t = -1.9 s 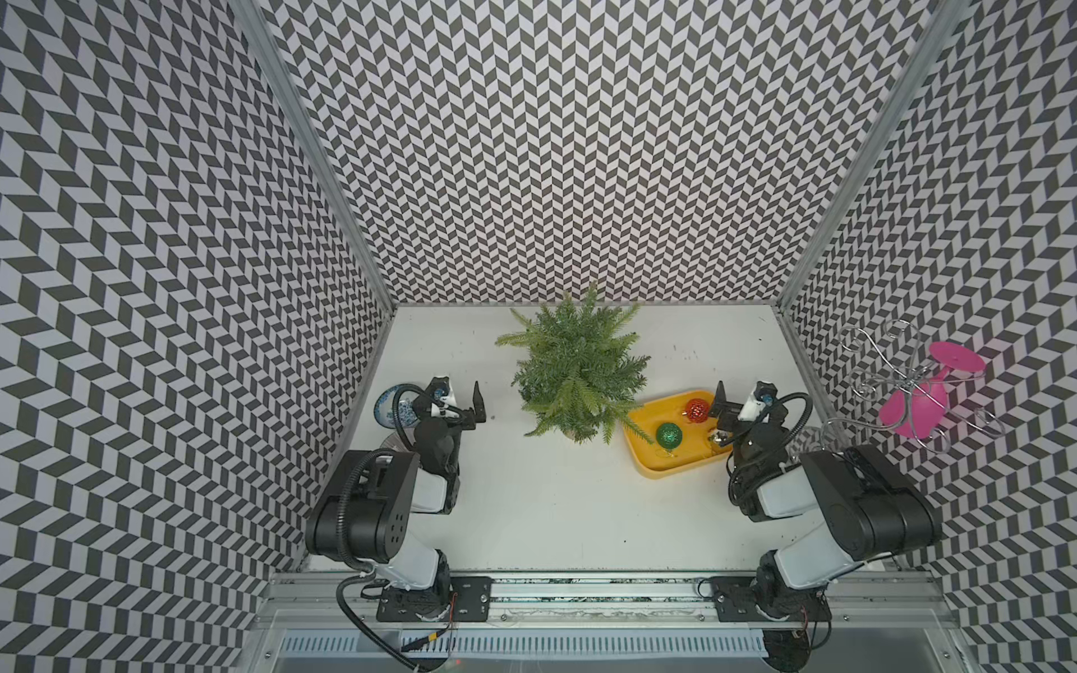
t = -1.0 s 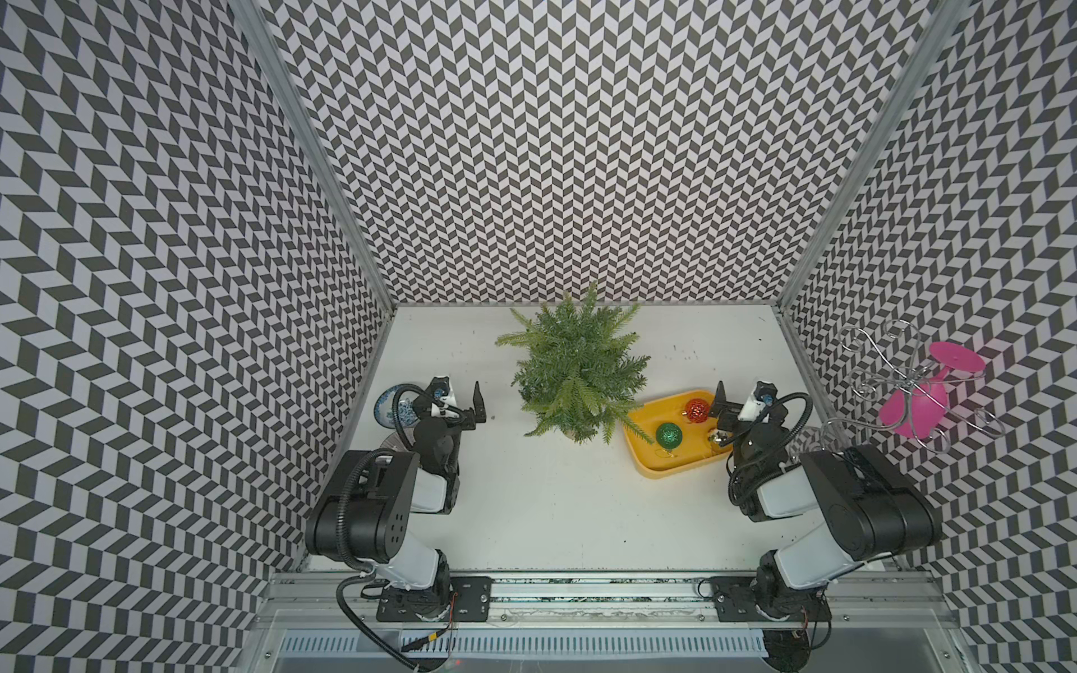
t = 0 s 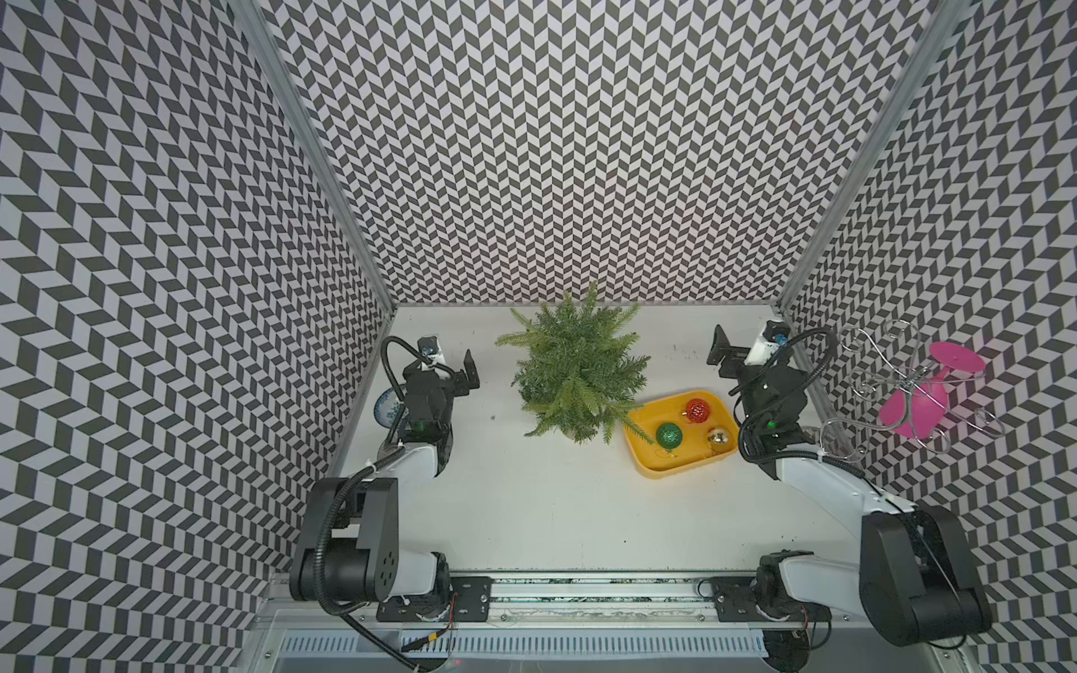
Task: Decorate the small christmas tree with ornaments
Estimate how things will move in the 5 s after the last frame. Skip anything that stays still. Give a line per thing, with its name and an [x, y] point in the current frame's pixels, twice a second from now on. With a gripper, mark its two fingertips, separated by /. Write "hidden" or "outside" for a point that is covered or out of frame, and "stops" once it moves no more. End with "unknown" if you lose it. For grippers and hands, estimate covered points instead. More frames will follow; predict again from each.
green glitter ball ornament: [668, 436] [668, 436] [668, 436] [668, 436] [668, 436] [668, 436] [669, 430] [674, 405] [682, 366] [682, 334] [669, 308]
robot's left gripper: [425, 357]/[468, 352] [430, 348]/[458, 335] [464, 374]/[491, 364] [482, 423]/[507, 412] [486, 431]/[510, 419] [488, 433]/[512, 421] [488, 433]/[512, 421] [485, 415]/[510, 404] [481, 377]/[505, 369] [508, 345]/[532, 344] [520, 330]/[544, 331]
robot's right gripper: [717, 326]/[763, 331] [709, 313]/[738, 321] [680, 365]/[707, 373] [663, 424]/[693, 428] [656, 436]/[686, 439] [656, 436]/[686, 439] [659, 435]/[684, 438] [660, 397]/[685, 401] [671, 360]/[696, 364] [670, 329]/[692, 332] [652, 304]/[669, 305]

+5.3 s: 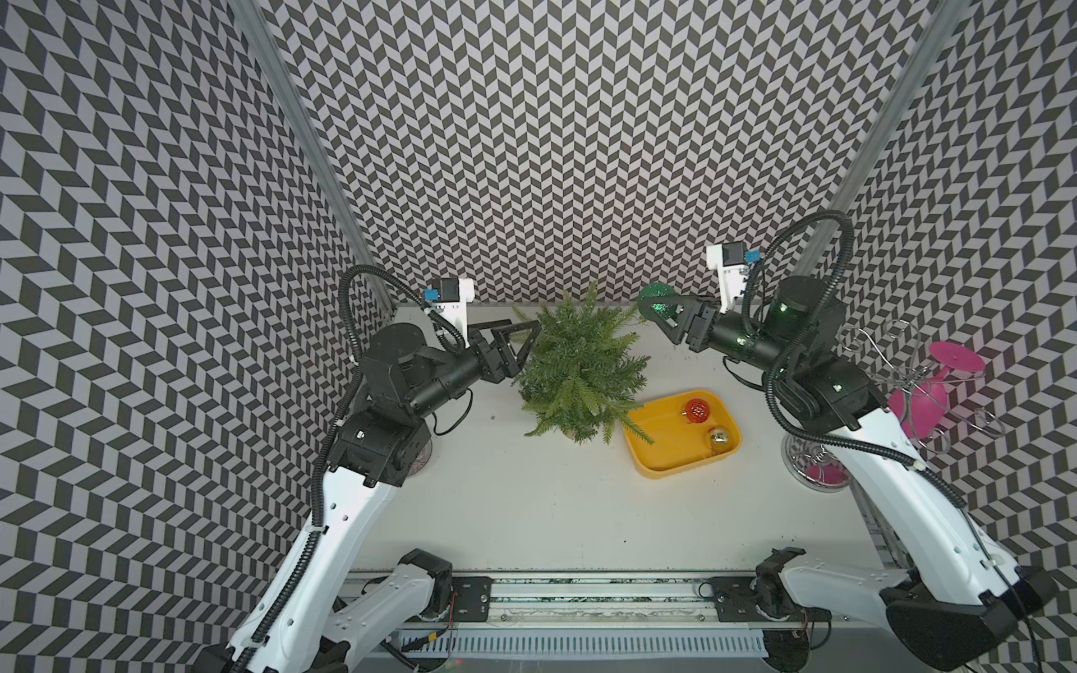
green glitter ball ornament: [656, 301] [640, 303] [629, 308] [625, 310] [624, 313] [632, 322] [634, 323] [634, 325] [633, 326] [634, 338] [629, 367]
robot's left gripper: [513, 323]/[539, 325] [532, 317]/[551, 322] [561, 322]/[572, 325] [568, 325]/[579, 328] [567, 324]/[579, 327] [567, 324]/[579, 327] [584, 323]/[596, 326] [593, 321]/[604, 323] stops
robot's right gripper: [642, 303]/[656, 302] [628, 306]/[636, 298] [617, 316]/[625, 305] [611, 315]/[621, 306] [611, 316]/[623, 308] [619, 325]/[631, 318] [622, 327]/[632, 321] [623, 328]/[632, 322] [622, 331]/[631, 324] [624, 341]/[632, 335] [625, 348]/[633, 343]

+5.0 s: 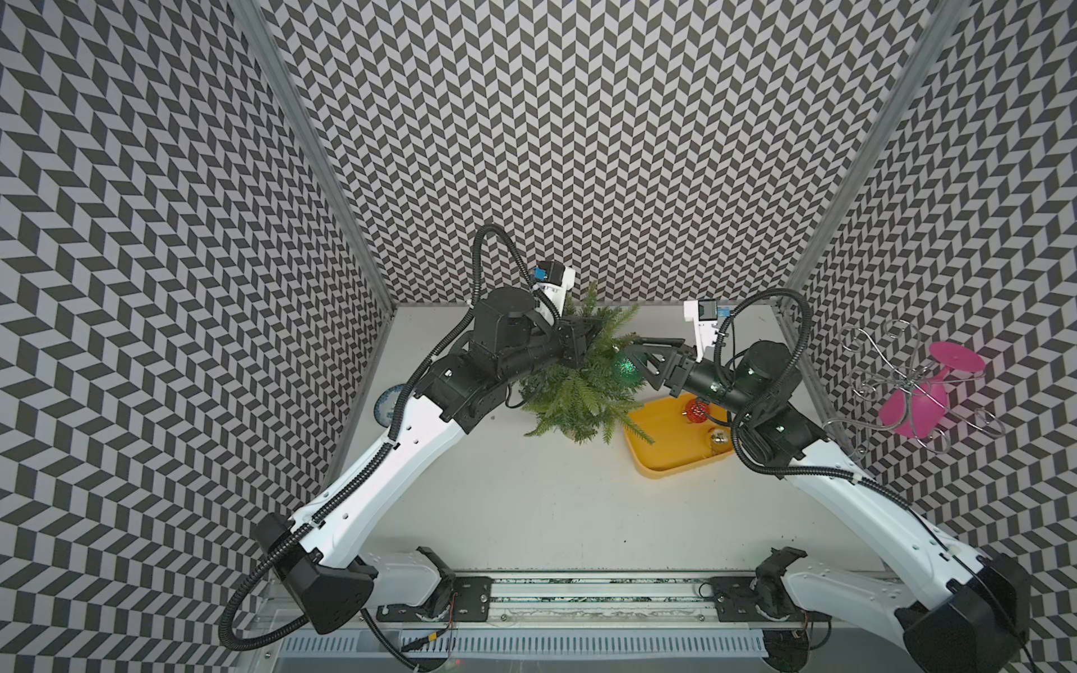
robot's left gripper: [596, 322]/[600, 323] [592, 321]/[600, 322] [583, 317]/[596, 319] [559, 331]/[576, 337] [538, 370]/[557, 378] [540, 388]/[558, 396] [541, 388]/[559, 397] [541, 389]/[560, 397] [546, 391]/[564, 399] stops
robot's right gripper: [625, 348]/[634, 343] [635, 353]/[646, 347] [645, 357]/[660, 352] [661, 363]/[680, 363] [679, 381]/[707, 388] [688, 406]/[717, 416] [688, 408]/[715, 420] [680, 402]/[705, 413] stops

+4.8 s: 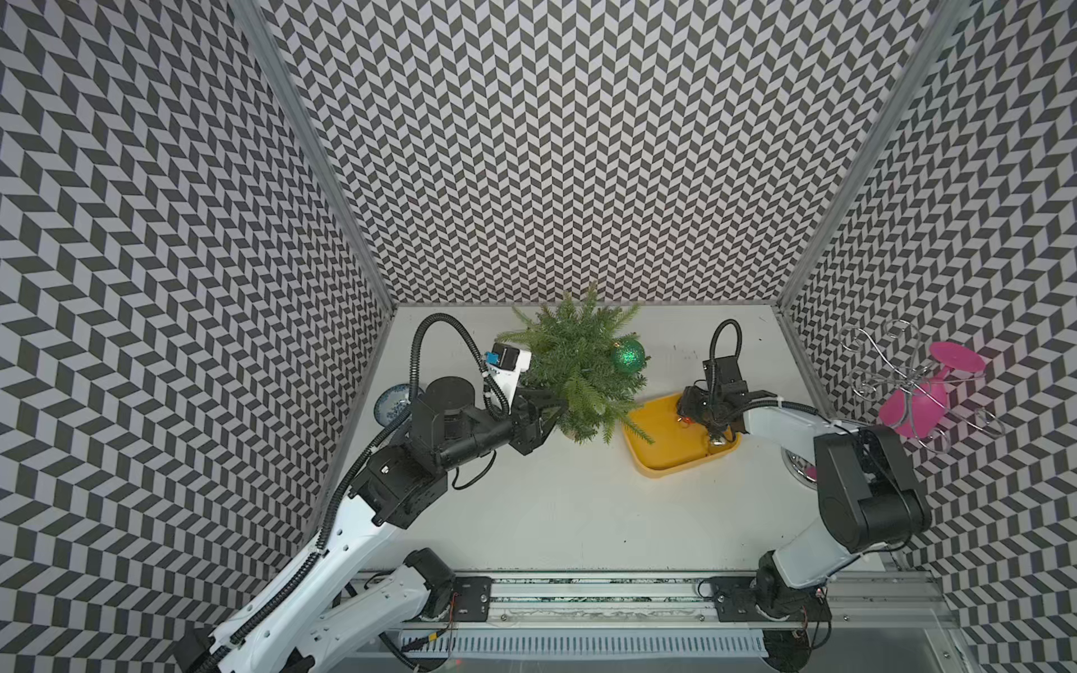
red ball ornament: [688, 412] [695, 390] [697, 350] [671, 326] [638, 320] [613, 321] [604, 320] [601, 321] [602, 323] stops
robot's left gripper: [552, 395]/[568, 404] [551, 391]/[568, 400] [543, 374]/[560, 381] [530, 359]/[544, 363] [544, 351]/[554, 357] [571, 353]/[579, 359] [581, 352]/[587, 358] [588, 353]/[588, 354] [578, 352]/[579, 352] [578, 352]/[578, 352] [574, 336]/[575, 336]
robot's right gripper: [679, 403]/[700, 413] [682, 386]/[702, 395] [692, 343]/[712, 350] [661, 316]/[678, 316] [628, 318]/[641, 313] [599, 321]/[611, 316] [594, 319]/[606, 313] [592, 320]/[603, 313] [591, 322]/[605, 316] [593, 321]/[610, 316] [596, 318]/[616, 314]

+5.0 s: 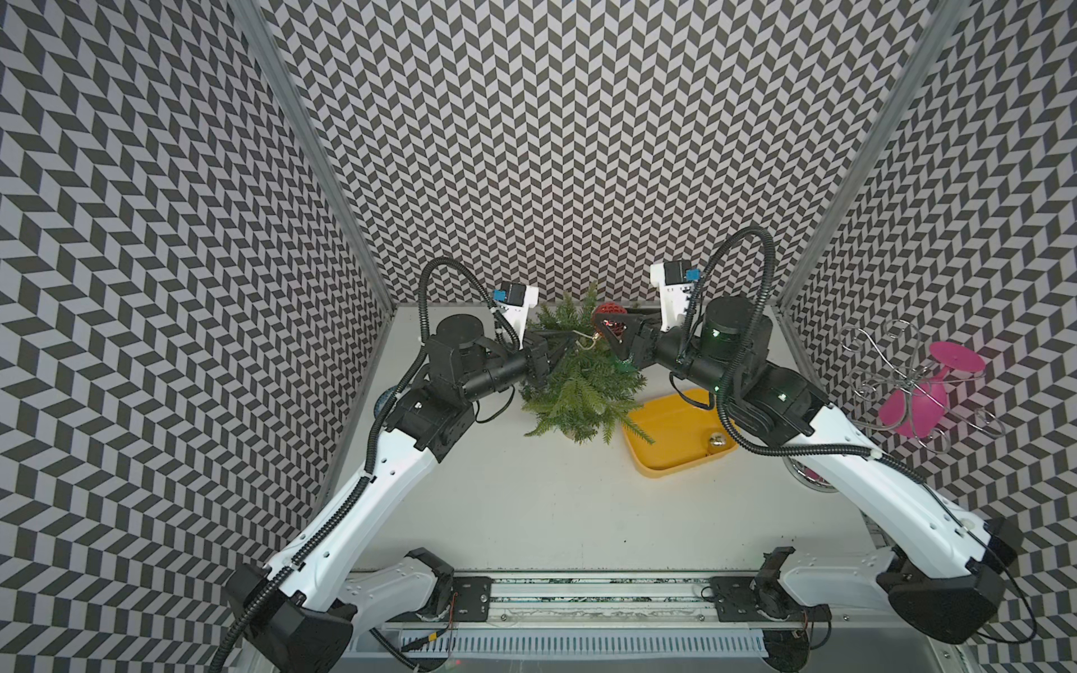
red ball ornament: [611, 321] [615, 324] [620, 331] [620, 338] [618, 344] [616, 350] [616, 352] [616, 352] [609, 358] [589, 385] [594, 394]
robot's right gripper: [597, 317]/[616, 313] [598, 321]/[619, 317] [604, 329]/[626, 326] [607, 328]/[629, 326] [603, 341]/[625, 339] [602, 348]/[624, 346] [600, 350]/[621, 348] [599, 350]/[620, 348] [594, 358]/[616, 355] [596, 364]/[618, 360] [610, 361]/[631, 357]

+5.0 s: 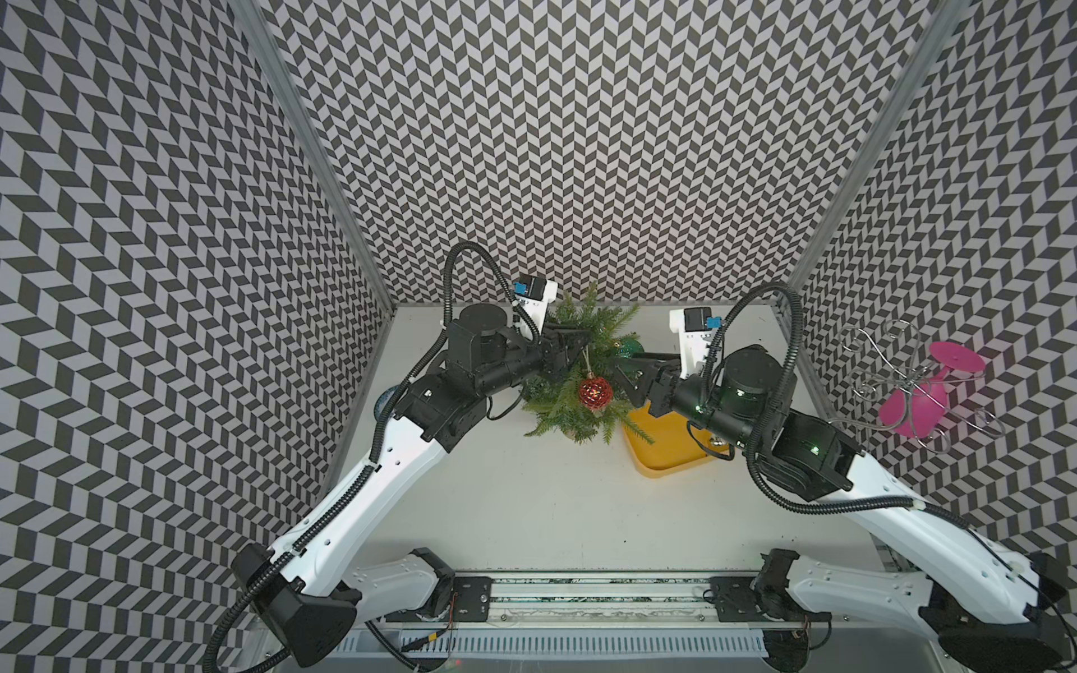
small silver ball ornament: [717, 441] [717, 441] [717, 441] [717, 441] hidden hidden hidden [700, 448] stops
robot's left gripper: [577, 330]/[591, 335] [558, 329]/[576, 336] [529, 368]/[547, 377] [524, 407]/[542, 414] [531, 428]/[551, 437] [538, 433]/[556, 444] stops
robot's right gripper: [610, 361]/[631, 357] [650, 354]/[674, 354] [695, 368]/[723, 378] [693, 406]/[727, 421] [690, 423]/[726, 439] [692, 425]/[726, 439] [684, 425]/[717, 439] [684, 435]/[713, 445] [680, 435]/[705, 444] [674, 421]/[704, 431] [672, 434]/[708, 440]

